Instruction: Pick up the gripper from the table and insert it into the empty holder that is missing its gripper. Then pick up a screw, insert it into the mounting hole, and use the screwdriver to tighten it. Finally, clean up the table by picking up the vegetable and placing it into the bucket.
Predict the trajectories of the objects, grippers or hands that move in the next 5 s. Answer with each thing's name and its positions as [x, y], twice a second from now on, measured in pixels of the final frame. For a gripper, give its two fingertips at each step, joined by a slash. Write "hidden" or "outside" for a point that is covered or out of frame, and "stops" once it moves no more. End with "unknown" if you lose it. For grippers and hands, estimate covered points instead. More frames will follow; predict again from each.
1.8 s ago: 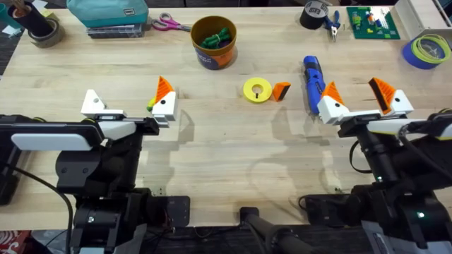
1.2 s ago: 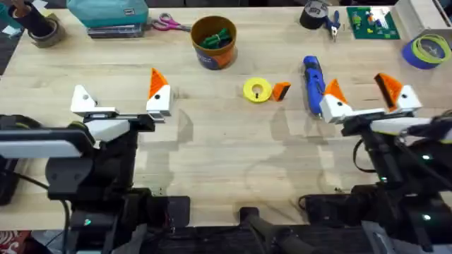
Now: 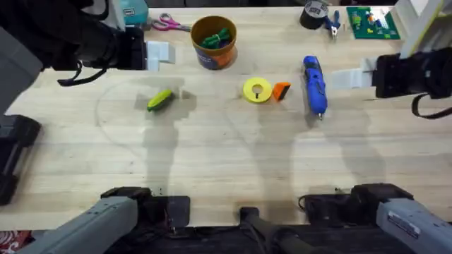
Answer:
yellow and green toy corn: [160, 100] [160, 100] [160, 100] [151, 95] stops
left gripper: [162, 51]/[169, 69] [150, 79]/[174, 102] [151, 89]/[178, 113] [154, 94]/[164, 103] [149, 79]/[158, 90] [145, 67]/[152, 78] [147, 62]/[154, 75] [157, 51]/[166, 71] [156, 29]/[166, 51] [154, 33]/[169, 53] [142, 52]/[182, 69]

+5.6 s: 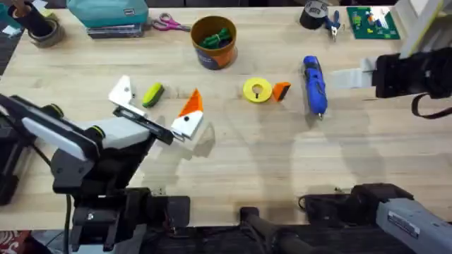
orange gripper finger piece: [281, 91] [281, 91] [281, 91] [281, 91] [281, 91] [281, 91] [281, 91] [281, 91] [281, 91] [281, 91] [279, 58]
left gripper: [126, 75]/[197, 89] [160, 85]/[220, 119] [177, 95]/[229, 138] stops
right gripper: [334, 90]/[347, 76] [334, 90]/[347, 76] [334, 90]/[347, 76] [334, 90]/[347, 76] [334, 90]/[347, 76] [326, 89]/[339, 75] [300, 87]/[315, 76] [274, 88]/[291, 81] [277, 88]/[289, 85] [279, 89]/[287, 89] [277, 56]/[285, 58]

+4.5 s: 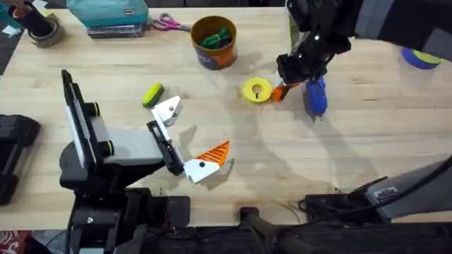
orange gripper finger piece: [281, 91] [279, 58] [266, 22] [235, 65] [222, 89] [214, 98] [206, 106] [198, 115] [195, 115] [193, 114] [191, 113]
right gripper: [279, 89]/[287, 89] [277, 56]/[285, 58] [266, 17]/[273, 23] [239, 60]/[244, 67] [227, 83]/[232, 90] [219, 91]/[223, 99] [210, 100]/[215, 108] [202, 109]/[206, 117] [199, 108]/[204, 117] [197, 108]/[202, 116] [195, 106]/[200, 115]

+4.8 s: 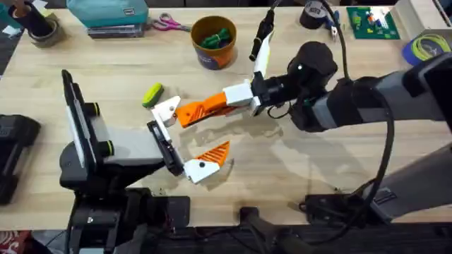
orange gripper finger piece: [192, 114] [189, 112] [185, 110] stops
right gripper: [197, 107]/[201, 116] [193, 105]/[197, 114] [189, 103]/[194, 112] [186, 102]/[191, 111] stops

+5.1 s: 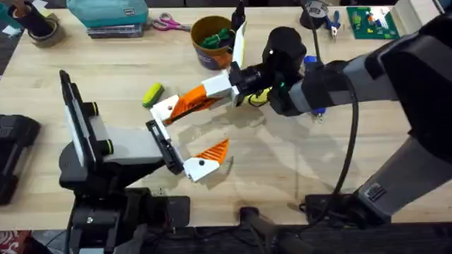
right gripper: [184, 101]/[189, 110] [184, 101]/[189, 110] [198, 83]/[204, 99] [213, 64]/[219, 88] [263, 69]/[282, 84] [299, 69]/[321, 75] [289, 88]/[311, 83] [270, 108]/[290, 92] [254, 112]/[276, 94] [249, 105]/[269, 89] [243, 99]/[263, 85]

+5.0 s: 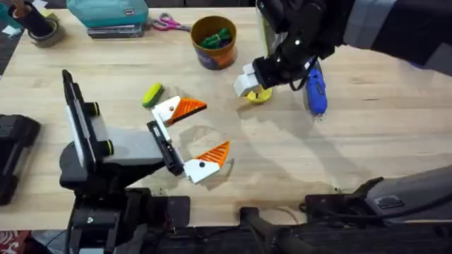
small black screw: [257, 95] hidden hidden hidden hidden hidden hidden hidden [260, 67] [270, 41] [250, 44]
right gripper: [243, 99]/[263, 85] [244, 101]/[264, 86] [244, 103]/[265, 88] [247, 102]/[264, 90] [251, 99]/[262, 91] [252, 98]/[261, 92] [254, 96]/[260, 93] [256, 88]/[260, 86] [257, 69]/[262, 68] [269, 38]/[273, 37] [249, 41]/[253, 40]

